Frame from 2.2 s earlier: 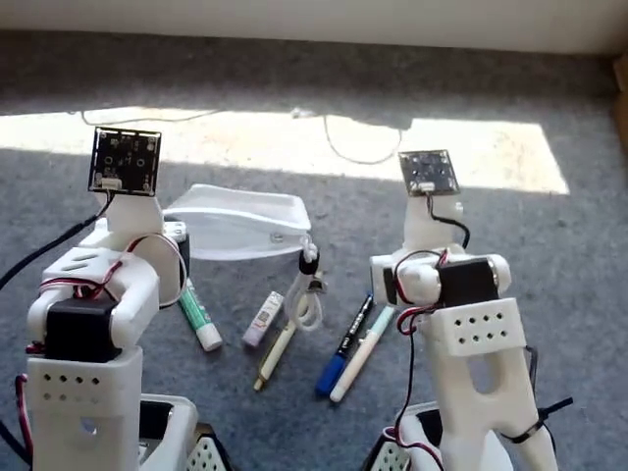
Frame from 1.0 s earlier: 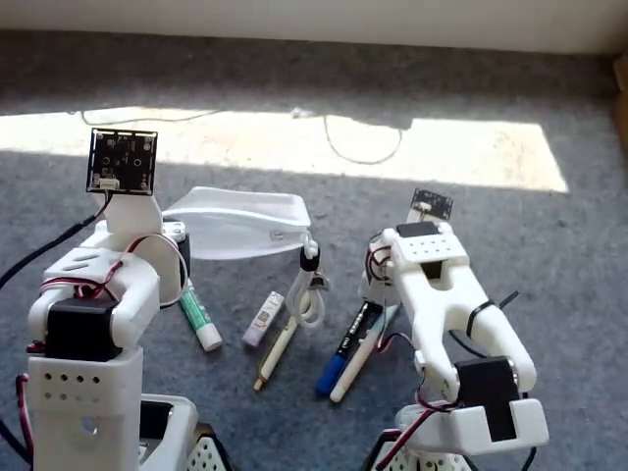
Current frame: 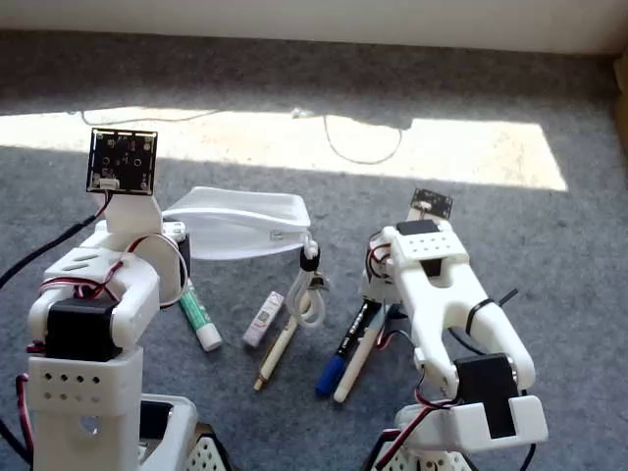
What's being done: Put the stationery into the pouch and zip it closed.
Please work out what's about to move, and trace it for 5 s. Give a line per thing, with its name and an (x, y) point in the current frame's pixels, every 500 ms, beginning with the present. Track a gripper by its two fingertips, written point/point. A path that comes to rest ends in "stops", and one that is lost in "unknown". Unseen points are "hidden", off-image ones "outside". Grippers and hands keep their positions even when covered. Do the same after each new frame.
translucent white zipper pouch: (235, 224) (239, 219) (242, 214) (247, 184) (246, 180) stops
pale pink and mint pen: (363, 352) (366, 343) (369, 335) (377, 296) (389, 246) (337, 169) (295, 125) (269, 126) (242, 166) (235, 183) (234, 178)
left gripper: (166, 227)/(164, 218) (170, 219)/(168, 210) (174, 212)/(172, 203) (182, 185)/(181, 177) (181, 180)/(179, 171) stops
right gripper: (374, 316)/(388, 320) (374, 306)/(388, 310) (374, 296)/(389, 300) (381, 253)/(398, 255) (395, 213)/(413, 216) (342, 148)/(369, 152) (298, 103)/(328, 106) (266, 104)/(292, 103) (231, 154)/(252, 143) (233, 185)/(260, 160) (257, 193)/(288, 170)

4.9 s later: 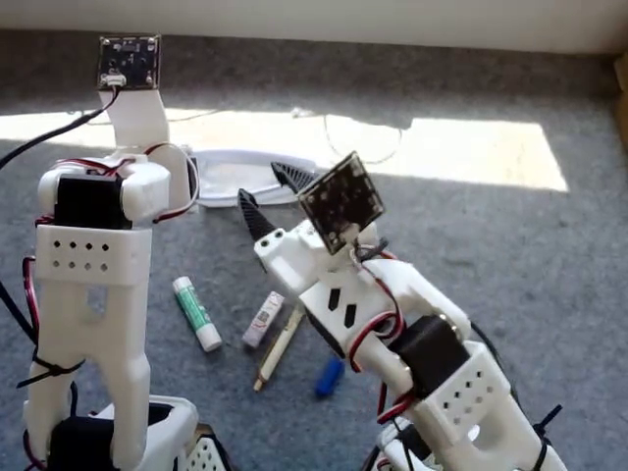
translucent white zipper pouch: (245, 180) (242, 178) (234, 175) (227, 174) (227, 176) (227, 176) (230, 176) (235, 177) (244, 180) (248, 184) (248, 184)
pale pink and mint pen: (234, 179) (233, 176) (225, 172) (220, 169) (220, 171) (220, 171) (223, 172) (227, 174) (237, 179) (244, 193) (244, 193)
blue and black marker: (344, 346) (344, 346) (344, 346) (344, 346) (344, 346) (344, 345) (348, 331) (352, 314) (363, 282) (352, 256) (296, 191)
left gripper: (179, 180)/(177, 171) (176, 180)/(174, 171) (166, 179)/(164, 170) (159, 179)/(157, 170) (159, 182)/(157, 173) (159, 182)/(157, 173) (163, 182)/(161, 173) (168, 182)/(166, 173) (179, 183)/(177, 174) (182, 186)/(181, 178) (182, 186)/(181, 178)
right gripper: (240, 189)/(271, 163) (323, 206)/(358, 197) (340, 244)/(376, 237) (357, 287)/(391, 283) (357, 297)/(390, 302) (357, 301)/(378, 307) (359, 287)/(376, 291) (363, 266)/(376, 270) (371, 224)/(389, 228) (361, 198)/(380, 201) (295, 146)/(318, 144)

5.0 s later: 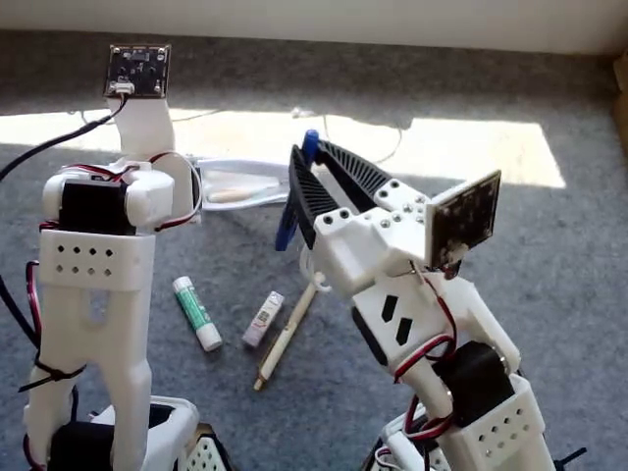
translucent white zipper pouch: (248, 184) (248, 185) (248, 185) (248, 185) (242, 184) (235, 183) (231, 181) (223, 179) stops
pale pink and mint pen: (244, 193) (244, 194) (244, 194) (244, 190) (238, 186) (231, 183) (226, 180) (218, 177) stops
blue and black marker: (296, 191) (282, 151) (259, 168) (246, 188) (241, 195) (237, 193) (233, 192) (226, 188) stops
cream and gold pen: (289, 332) (289, 332) (289, 332) (289, 332) (289, 332) (289, 332) (289, 332) (288, 331) (288, 330) (296, 330) (307, 331)
left gripper: (182, 186)/(181, 178) (183, 186)/(181, 178) (183, 186)/(181, 178) (184, 186)/(182, 178) (176, 186)/(174, 177) (168, 185)/(166, 176) (161, 185)/(159, 176) (151, 184)/(149, 175) stops
right gripper: (295, 146)/(318, 144) (285, 116)/(310, 115) (257, 138)/(279, 133) (235, 173)/(266, 150) (246, 208)/(285, 178) (272, 245)/(310, 222) (296, 286)/(330, 272) (294, 298)/(324, 289) (294, 302)/(317, 298) (303, 303)/(324, 301) (314, 304)/(334, 304)

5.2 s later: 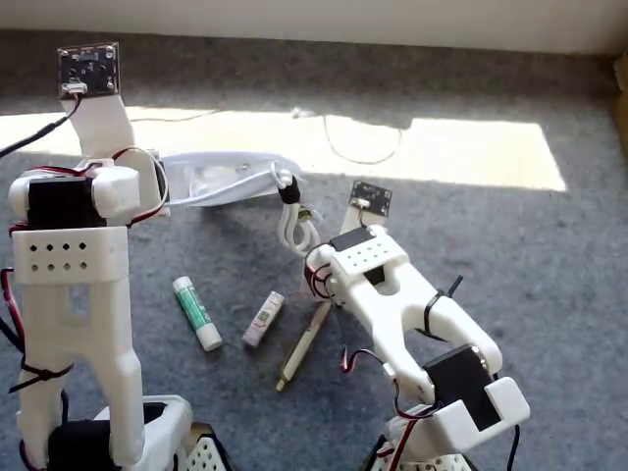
cream and gold pen: (311, 332) (318, 335) (325, 338) (332, 341) (330, 341) (331, 342) (334, 336) (319, 285) (284, 215) (251, 148) (232, 137)
right gripper: (318, 304)/(339, 305) (325, 307)/(347, 309) (332, 309)/(356, 313) (339, 312)/(365, 317) (333, 310)/(358, 313) (333, 310)/(354, 312) (338, 302)/(352, 304) (319, 251)/(335, 250) (280, 186)/(302, 183) (249, 122)/(277, 123) (227, 114)/(254, 113)

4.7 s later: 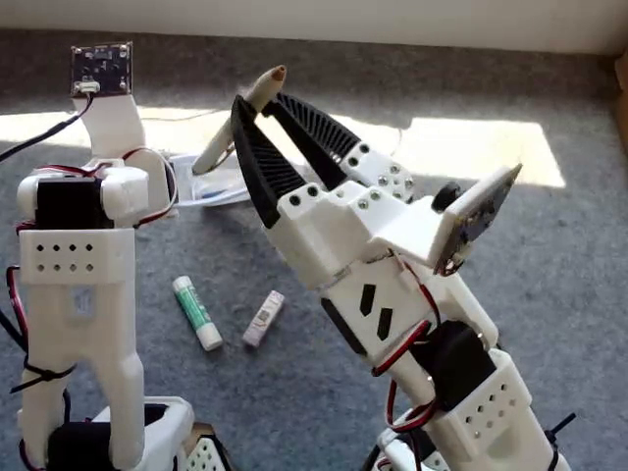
translucent white zipper pouch: (230, 181) (230, 181) (230, 181) (230, 181) (224, 179) (206, 176) (173, 172) (173, 172) (173, 172) (173, 172) (199, 176)
pale pink and mint pen: (225, 180) (225, 180) (225, 180) (225, 180) (218, 177) (201, 173) (168, 169) (168, 169) (168, 169) (168, 169) (193, 173)
cream and gold pen: (238, 122) (228, 147) (231, 163) (233, 179) (225, 183) (207, 179) (174, 177) (174, 177) (174, 177) (174, 177) (198, 181)
left gripper: (159, 184)/(157, 176) (159, 184)/(157, 176) (159, 184)/(157, 176) (159, 184)/(157, 176) (151, 183)/(149, 174) (134, 182)/(132, 173) (110, 181)/(107, 172) (110, 181)/(107, 172) (110, 181)/(107, 172) (110, 181)/(107, 172) (134, 179)/(132, 171)
right gripper: (238, 96)/(270, 101) (219, 126)/(243, 121) (222, 143)/(244, 132) (234, 168)/(263, 152) (264, 227)/(297, 211) (278, 277)/(311, 263) (268, 301)/(300, 290) (261, 307)/(291, 300) (255, 314)/(282, 310) (266, 314)/(287, 313) (298, 298)/(316, 294)

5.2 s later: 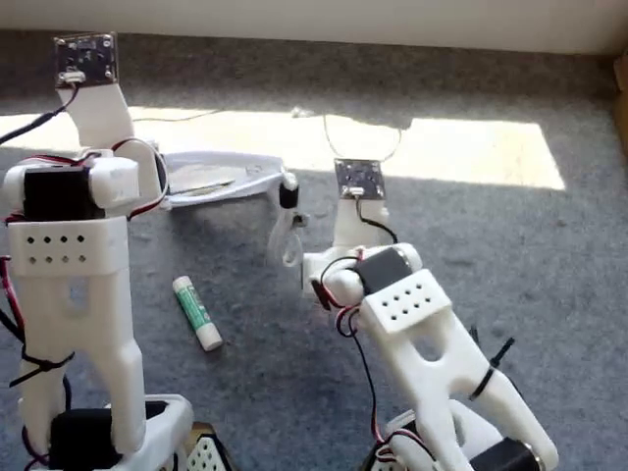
translucent white zipper pouch: (217, 179) (232, 183) (239, 186) (237, 186) (234, 185) (232, 186) (233, 189) (234, 193) (236, 196) (227, 186) (168, 180)
pale pink and mint pen: (210, 176) (225, 180) (233, 183) (230, 183) (228, 183) (226, 185) (227, 190) (228, 197) (229, 205) hidden hidden
cream and gold pen: (215, 184) (230, 191) (237, 194) (235, 194) (233, 193) (231, 195) (232, 198) (234, 203) (236, 208) hidden hidden
lilac rectangular eraser: hidden hidden (311, 228) (281, 194) (251, 161) (220, 162) (209, 172) (211, 188) (213, 204) hidden hidden
left gripper: (150, 179)/(148, 170) (164, 180)/(162, 171) (172, 181)/(170, 172) (169, 182)/(167, 173) (166, 183)/(164, 174) (163, 183)/(161, 174) (163, 183)/(161, 174) (166, 183)/(164, 174) (168, 183)/(166, 175) (156, 180)/(154, 172) (101, 174)/(98, 165)
right gripper: (314, 287)/(333, 282) (312, 251)/(335, 246) (300, 216)/(326, 210) (271, 182)/(299, 172) (242, 148)/(273, 134) (207, 151)/(234, 137) (201, 168)/(227, 152) (216, 194)/(242, 175) (231, 220)/(257, 199) (256, 236)/(282, 217) (234, 264)/(258, 243)

